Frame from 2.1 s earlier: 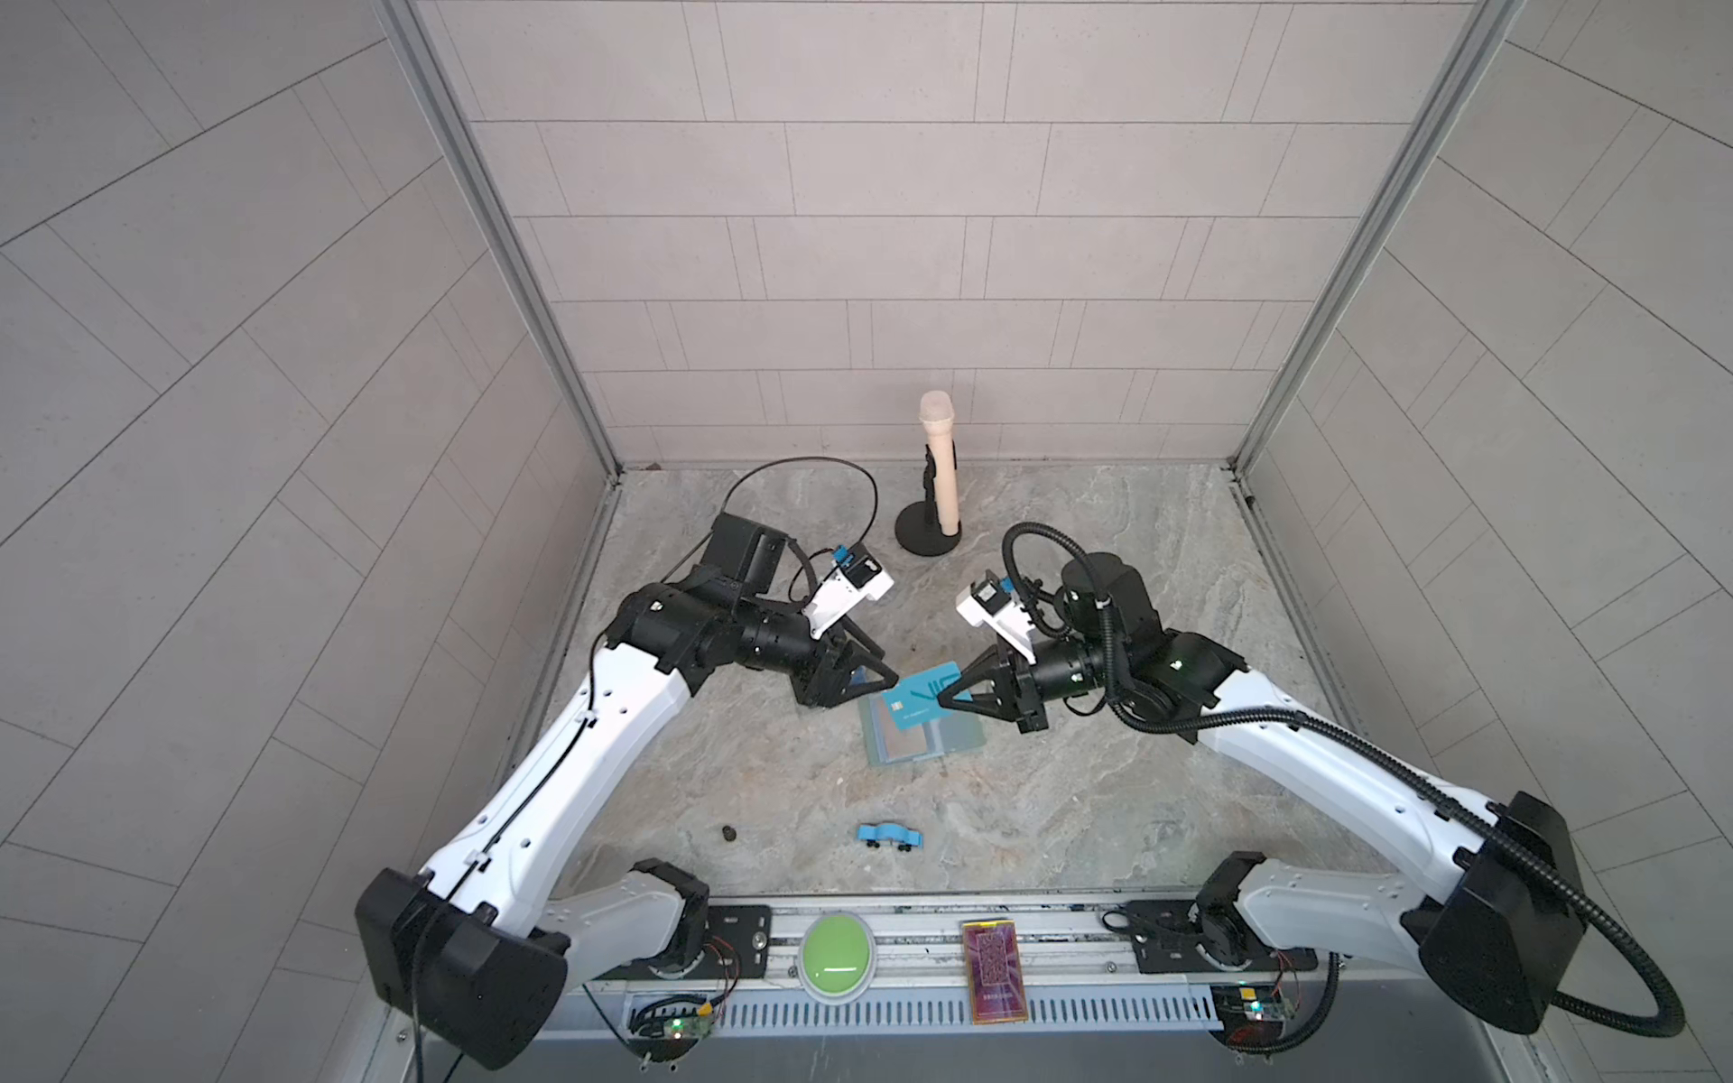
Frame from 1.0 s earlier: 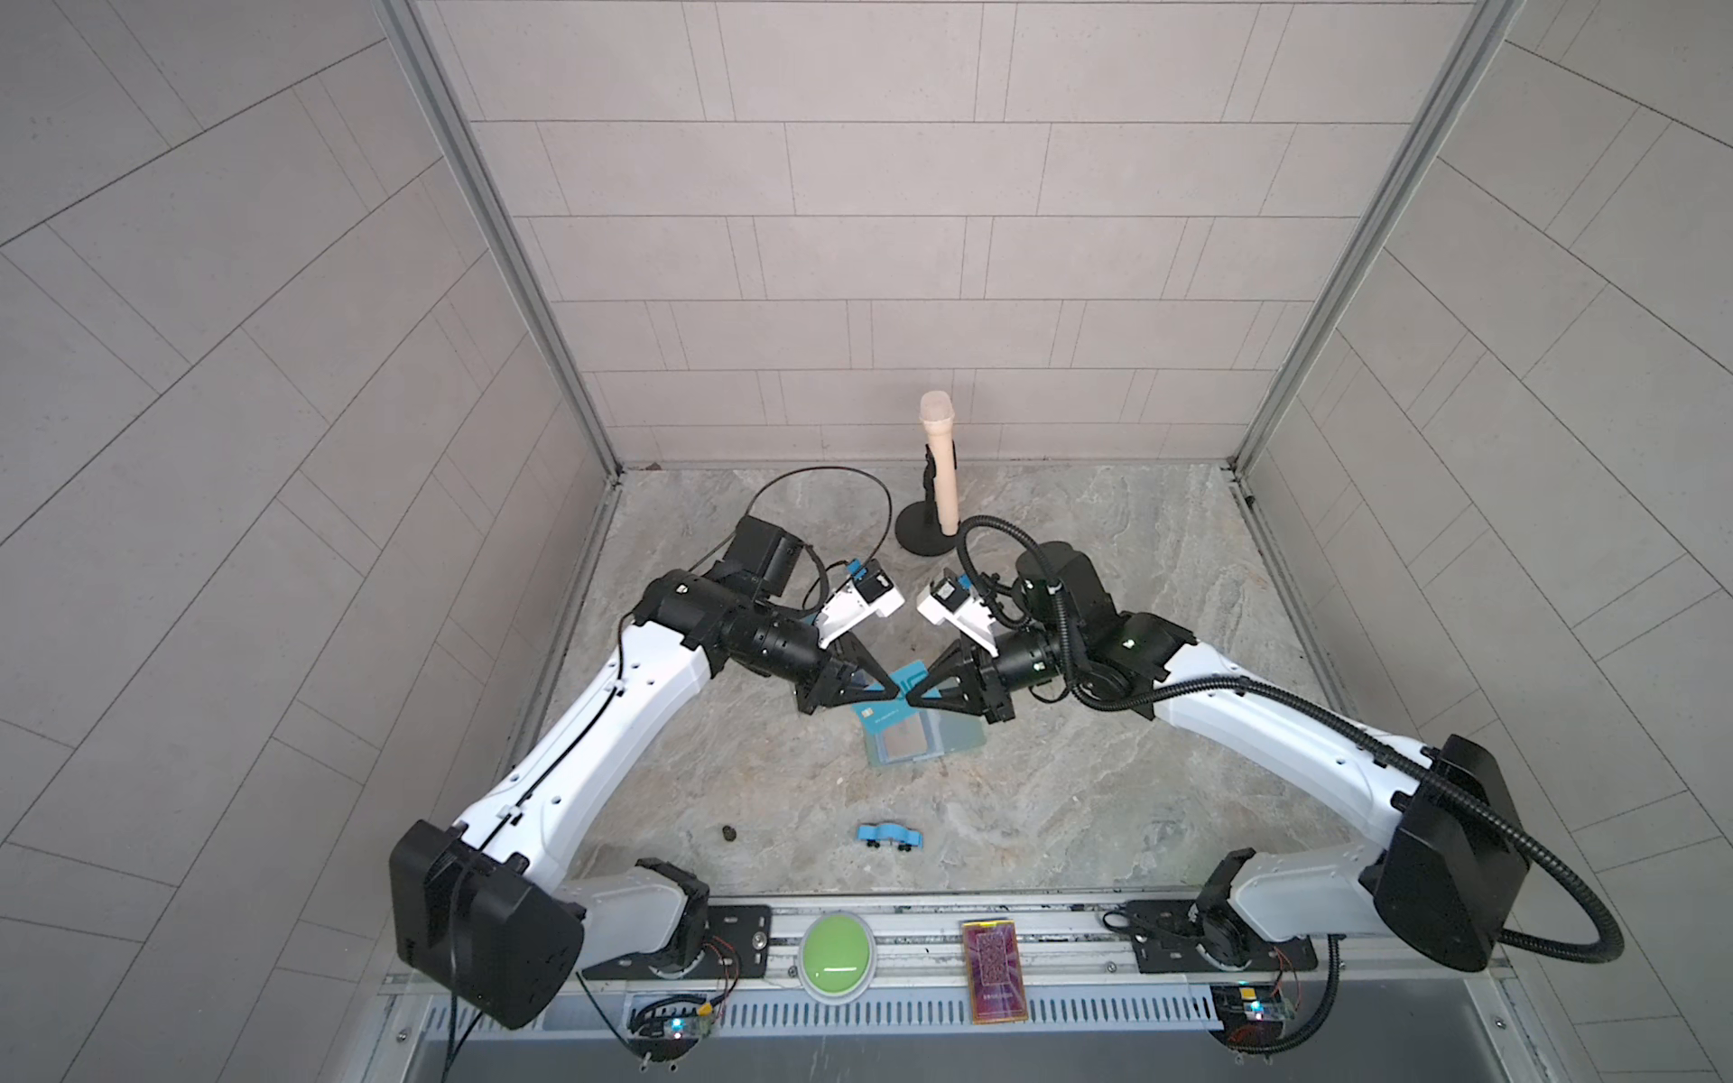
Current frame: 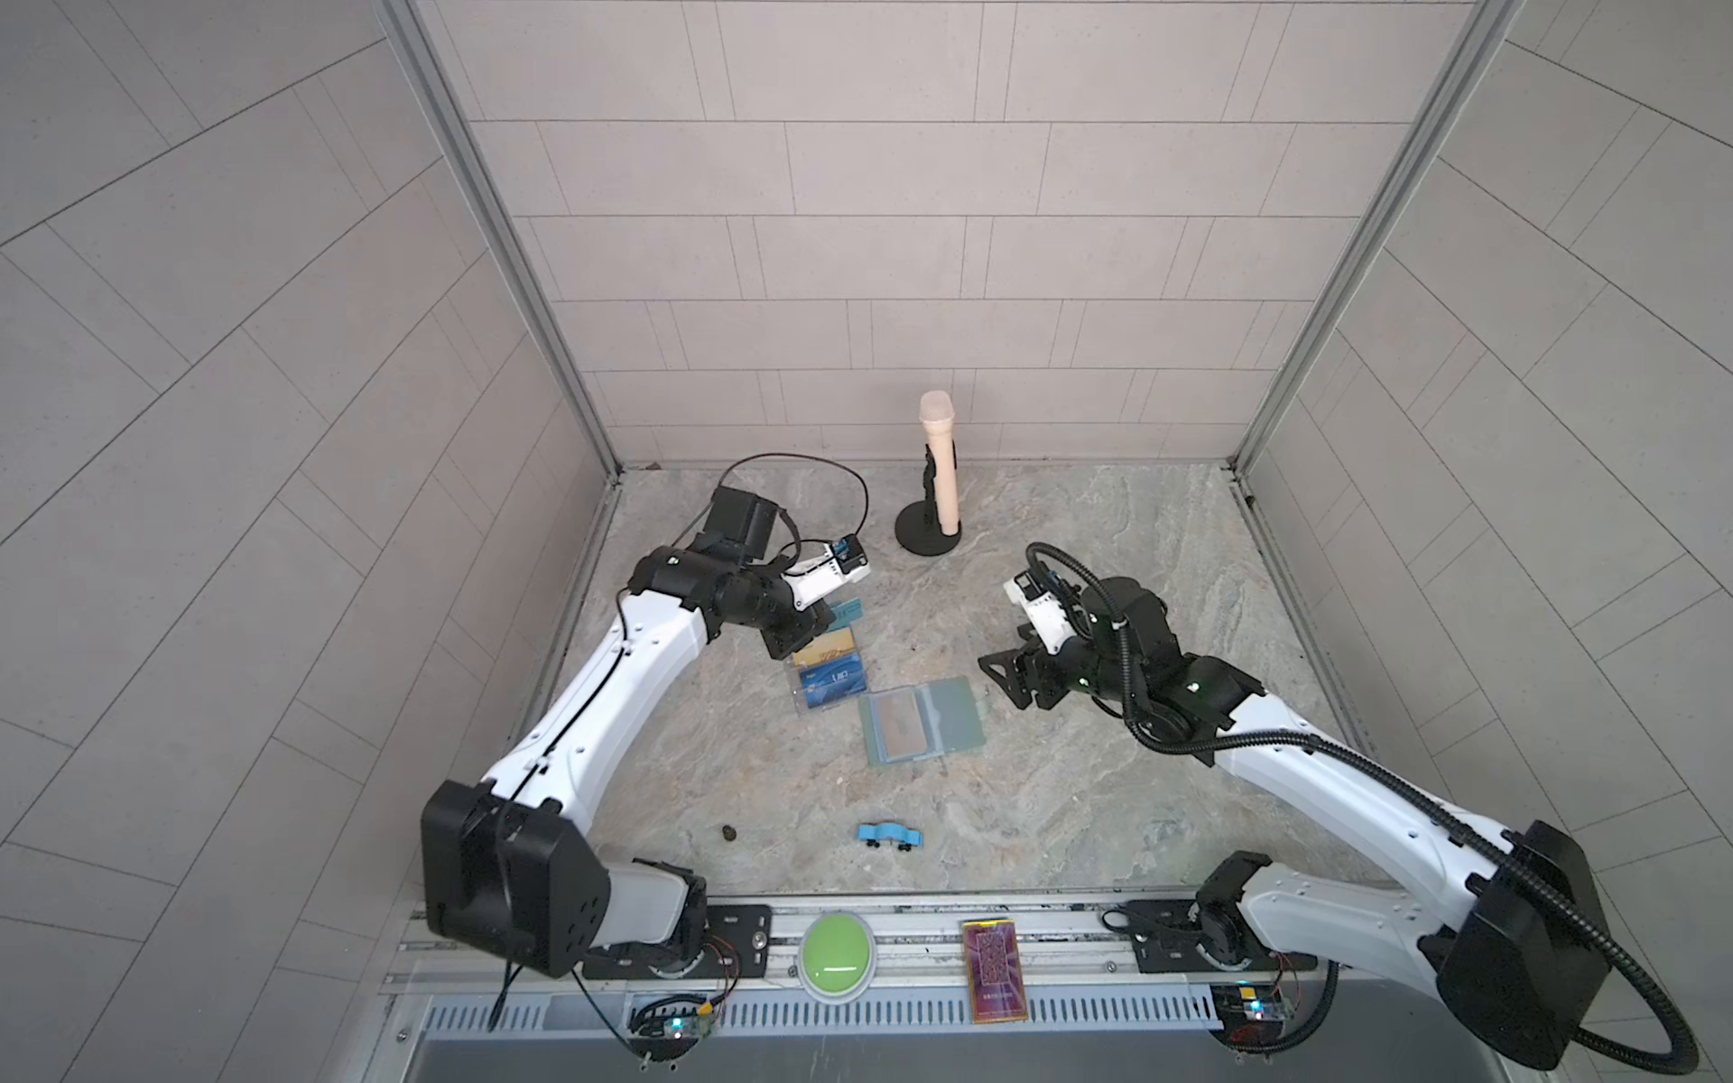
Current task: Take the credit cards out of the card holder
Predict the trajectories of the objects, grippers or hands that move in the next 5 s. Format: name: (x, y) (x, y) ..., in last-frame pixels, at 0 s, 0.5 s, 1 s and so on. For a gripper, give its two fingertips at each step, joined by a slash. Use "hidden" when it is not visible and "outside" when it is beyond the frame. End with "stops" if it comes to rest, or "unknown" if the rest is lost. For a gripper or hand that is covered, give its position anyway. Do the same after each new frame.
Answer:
left gripper: (829, 623)/(826, 628) (829, 615)/(826, 620) (818, 620)/(815, 625) (820, 625)/(818, 631) (818, 628)/(815, 634) (818, 630)/(815, 635) (818, 632)/(813, 631) (818, 632)/(812, 623) (818, 624)/(810, 610) (820, 615)/(810, 602) (820, 657)/(810, 638)

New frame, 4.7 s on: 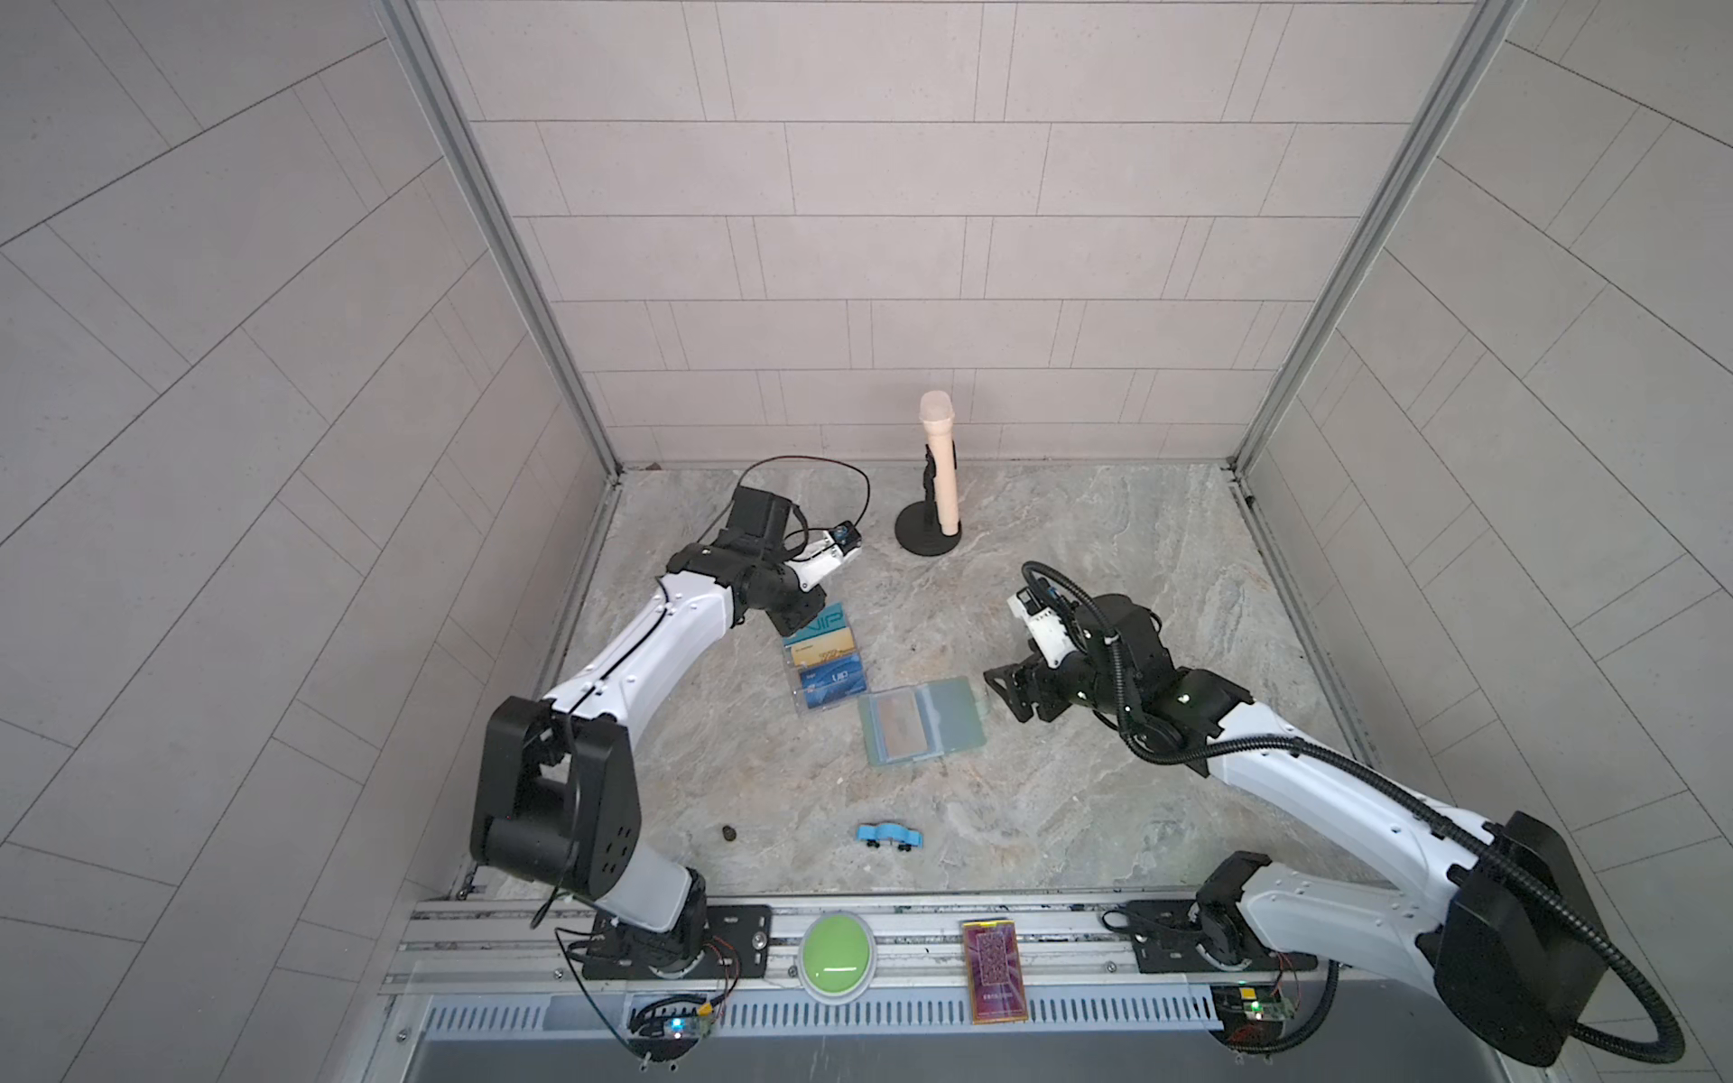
left gripper: (820, 612)/(810, 598) (820, 686)/(810, 664) (840, 736)/(840, 706) (859, 753)/(862, 723) (872, 750)/(875, 723) stops
right gripper: (983, 674)/(1007, 669) (983, 663)/(1007, 660) (958, 671)/(982, 665) (916, 697)/(938, 689) (896, 707)/(917, 702) (888, 715)/(910, 709) (884, 719)/(899, 714) (880, 723)/(890, 717) (880, 721)/(887, 715) (892, 715)/(898, 710) (909, 708)/(915, 705)

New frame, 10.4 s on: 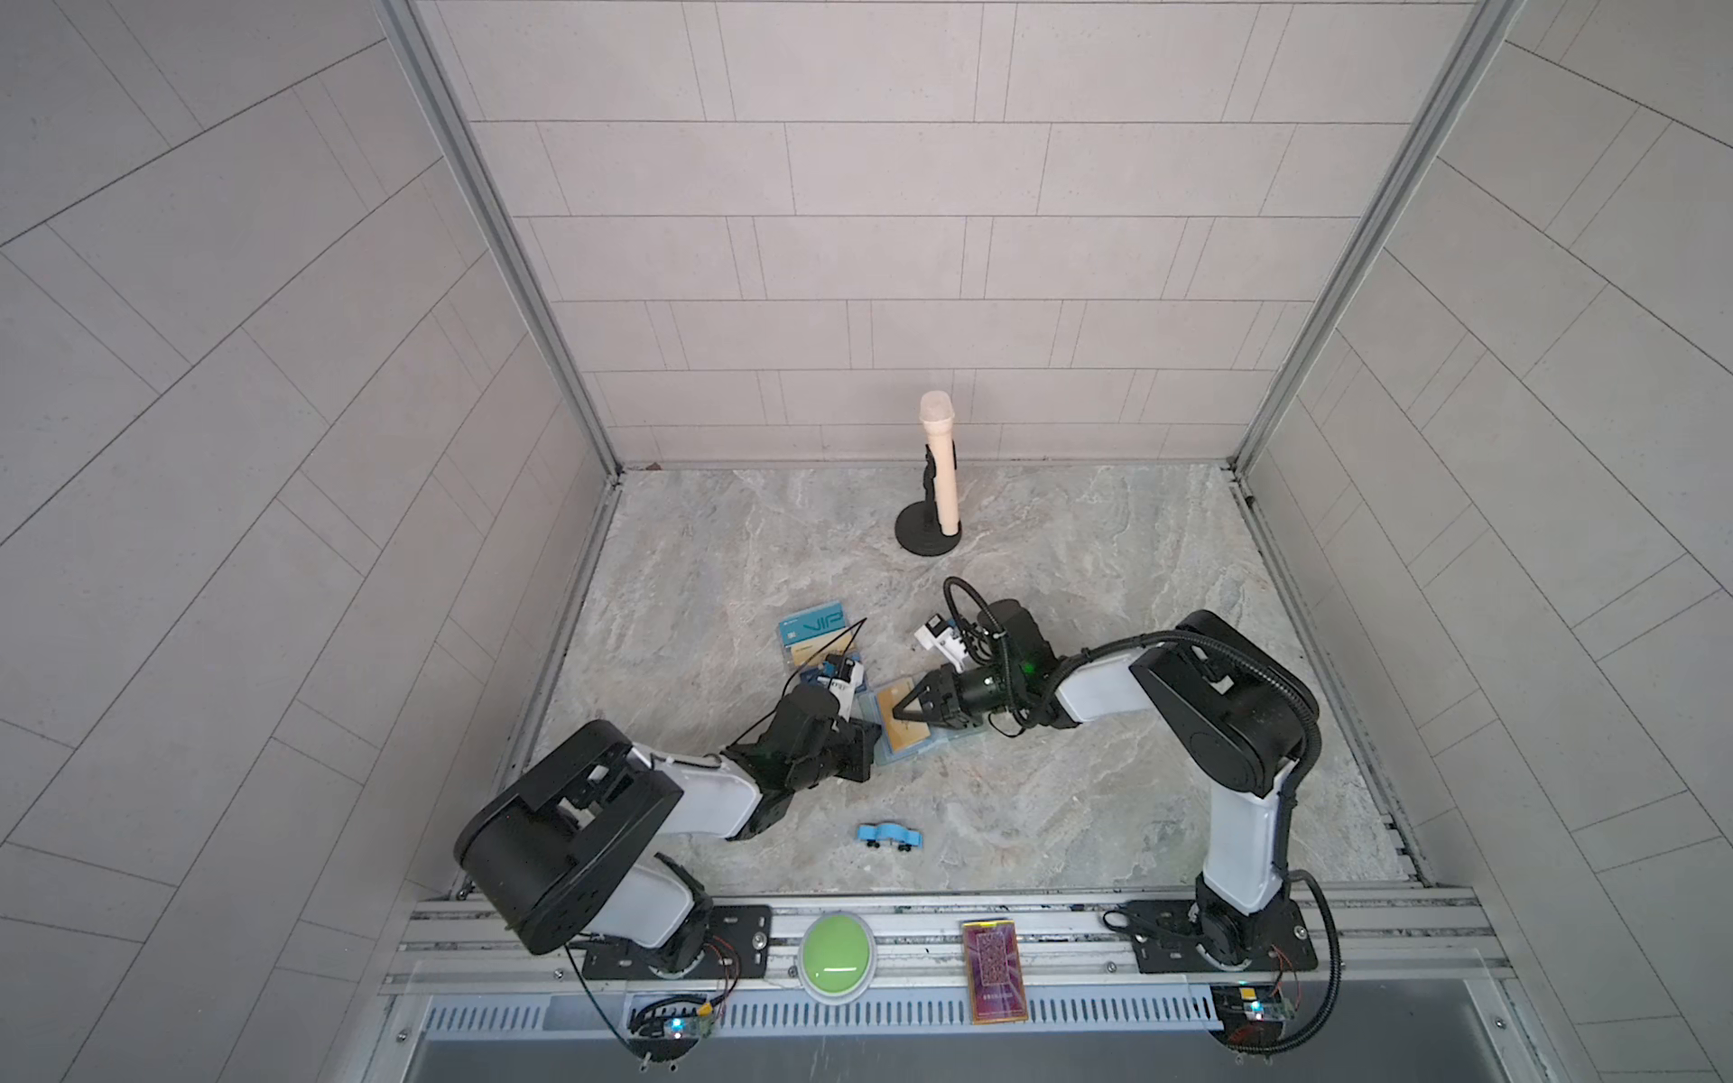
orange credit card: (904, 715) (911, 711) (918, 706) (930, 702) (945, 699) (961, 696) (972, 693) (945, 701) (941, 707) stops
left gripper: (877, 736)/(880, 728) (877, 736)/(880, 728) (879, 736)/(882, 728) (881, 737)/(884, 728) (883, 739)/(885, 728) (888, 734)/(885, 723) (904, 707)/(896, 696) (915, 712)/(904, 696) (917, 716)/(906, 702) stops
right gripper: (894, 715)/(896, 709) (902, 711)/(904, 705) (910, 706)/(912, 701) (922, 703)/(924, 698) (937, 701)/(940, 696) (956, 696)/(959, 690) (961, 696)/(964, 690) (937, 704)/(940, 699) (933, 710)/(936, 704) stops

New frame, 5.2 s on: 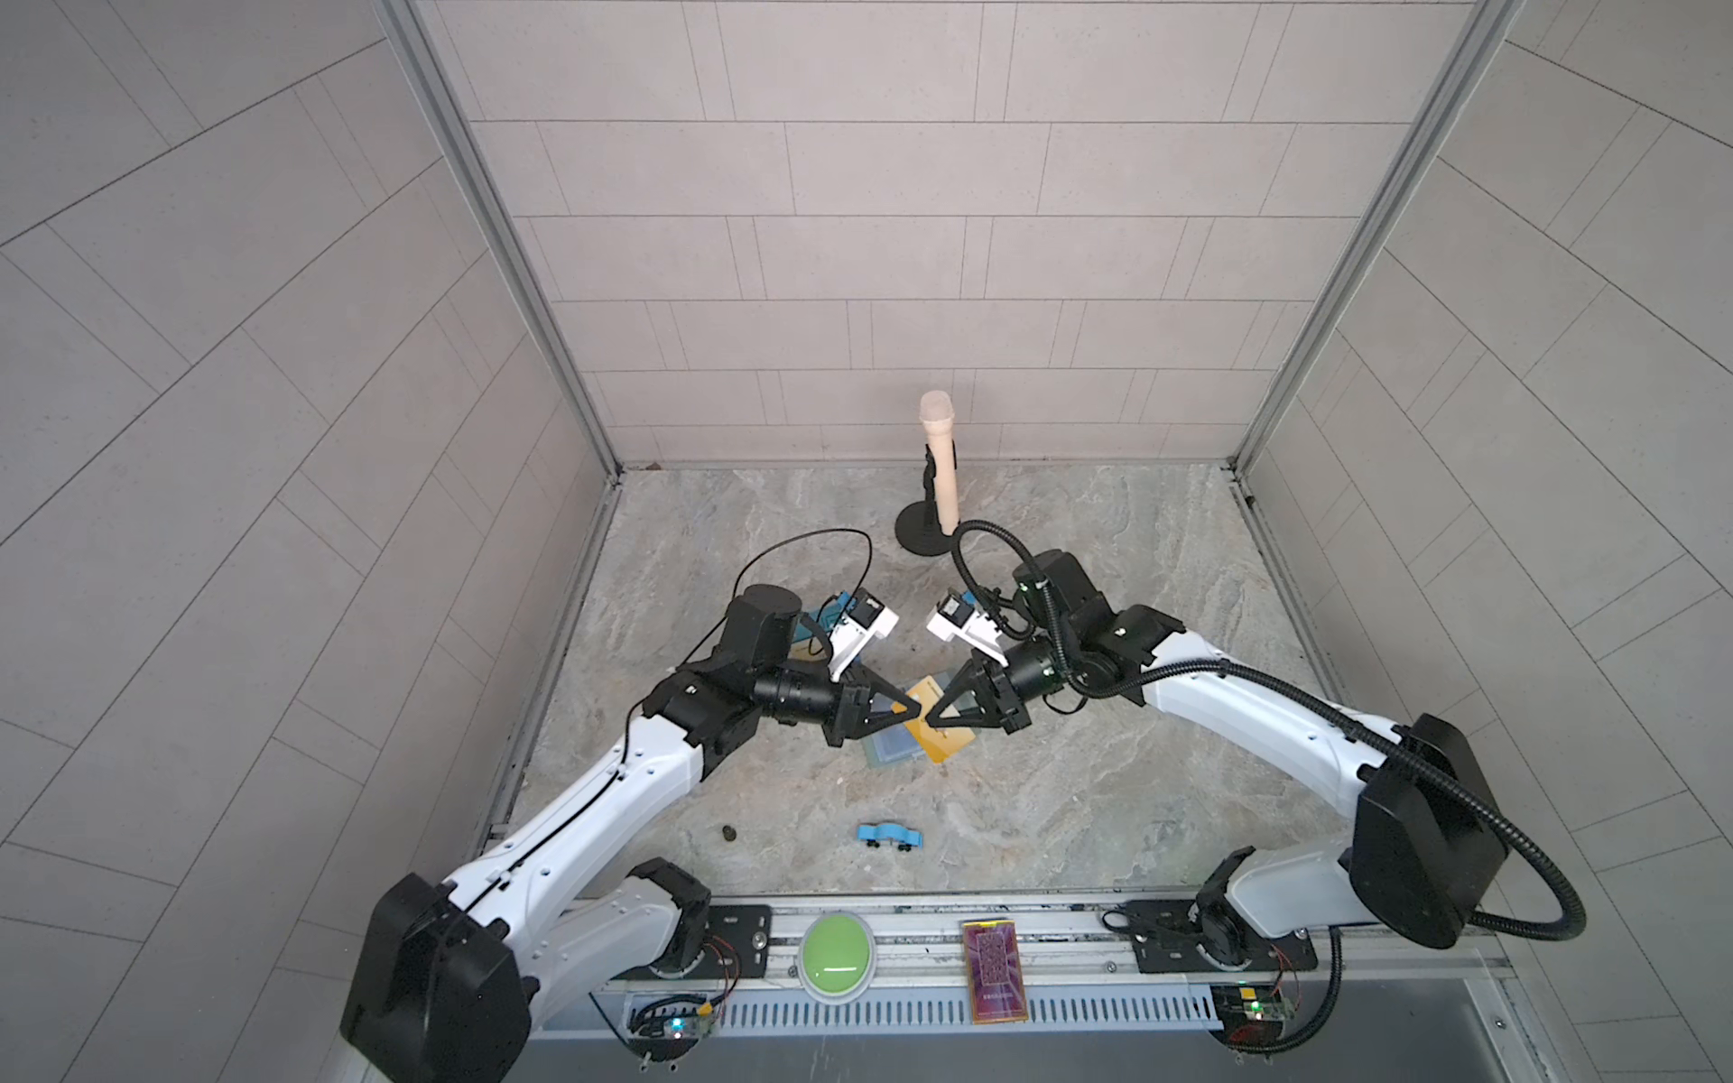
orange credit card: (934, 720) (929, 677) (910, 615) (902, 591) (905, 582) (907, 583) (910, 589) (926, 623) (934, 671) (921, 694) (908, 713)
left gripper: (921, 712)/(918, 707) (921, 674)/(918, 669) (894, 620)/(891, 617) (889, 594)/(886, 591) (894, 588)/(891, 585) (893, 592)/(889, 590) (886, 613)/(877, 616) (874, 643)/(858, 635) (885, 683)/(862, 653) (896, 697)/(878, 671) (904, 711)/(891, 689)
right gripper: (926, 723)/(929, 715) (934, 693)/(953, 663) (929, 625)/(945, 617) (916, 603)/(926, 605) (910, 598)/(915, 597) (910, 596)/(913, 593) (916, 600)/(919, 597) (933, 633)/(936, 629) (945, 678)/(948, 673) (931, 700)/(934, 695) (918, 718)/(921, 713)

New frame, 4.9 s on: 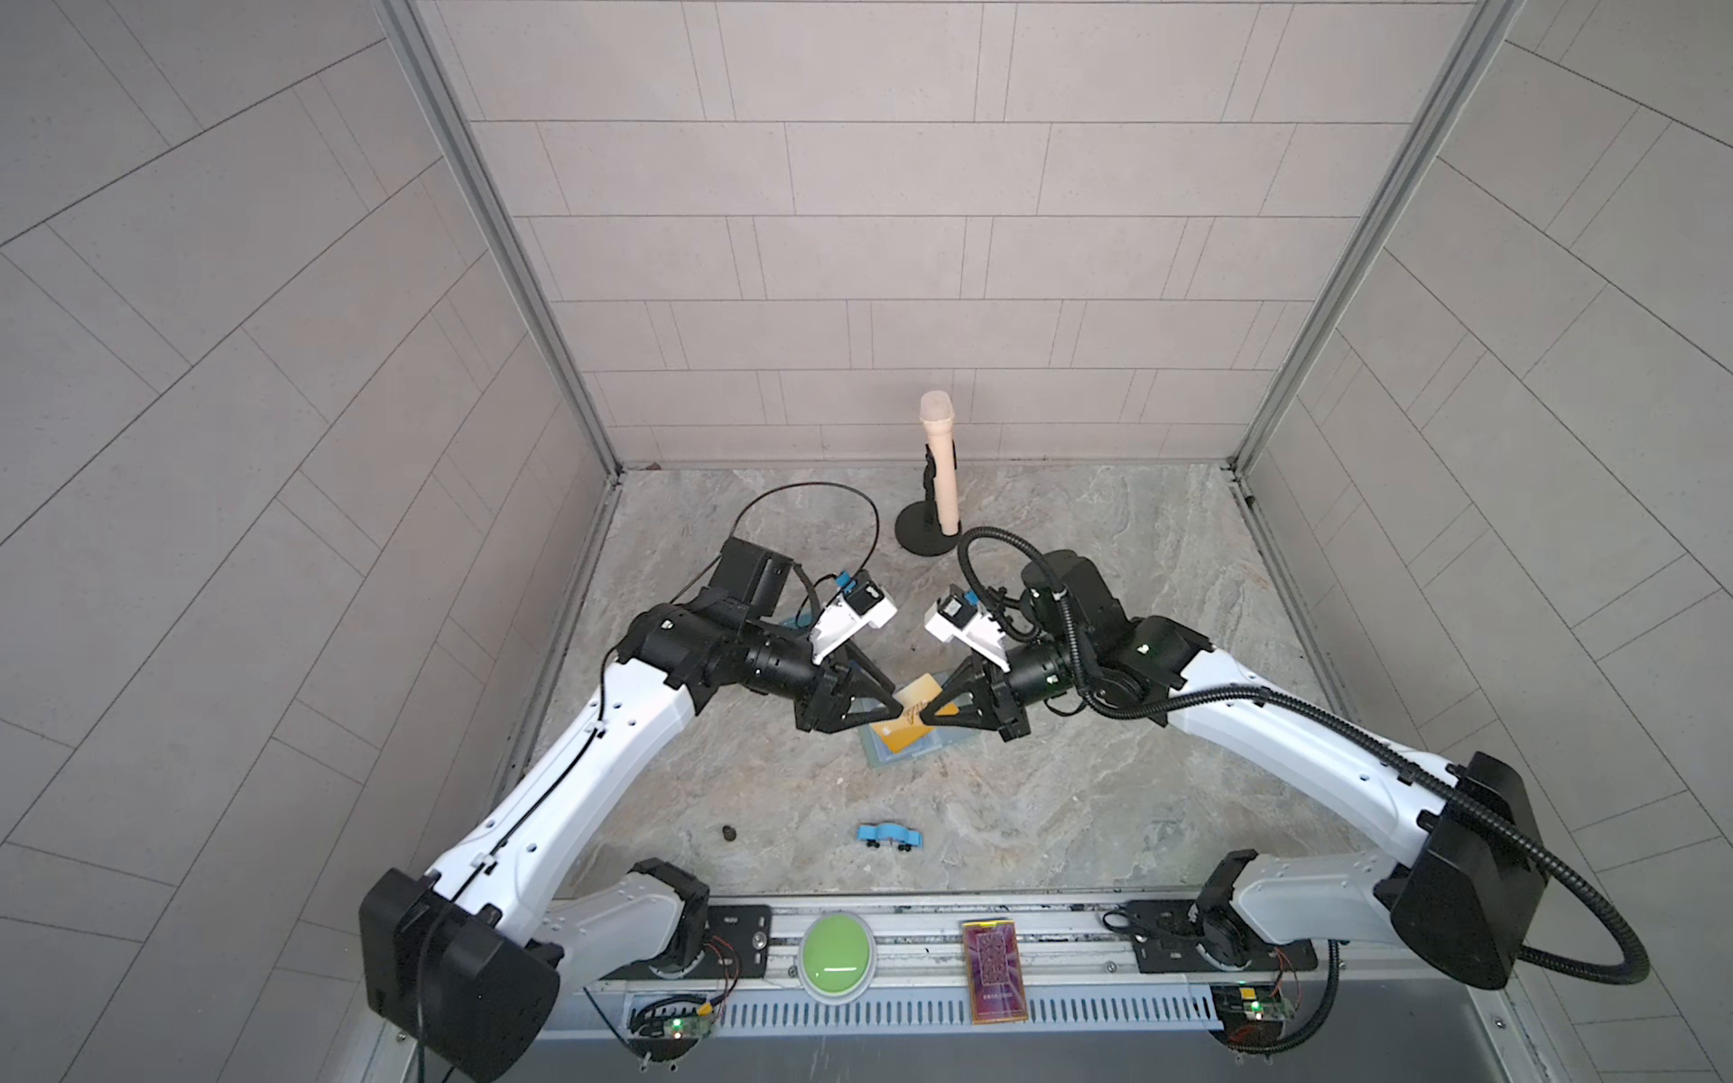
orange credit card: (910, 712) (899, 717) (894, 717) (891, 717) (857, 670) (829, 641) stops
left gripper: (904, 709)/(891, 685) (900, 716)/(893, 705) (898, 716)/(892, 709) (896, 715)/(891, 709) (860, 665)/(857, 669) (830, 644)/(827, 649) stops
right gripper: (921, 717)/(923, 712) (909, 722)/(912, 717) (906, 723)/(912, 711) (904, 723)/(915, 704) (936, 700)/(960, 663) (973, 663)/(1002, 663) (989, 653)/(1016, 661) stops

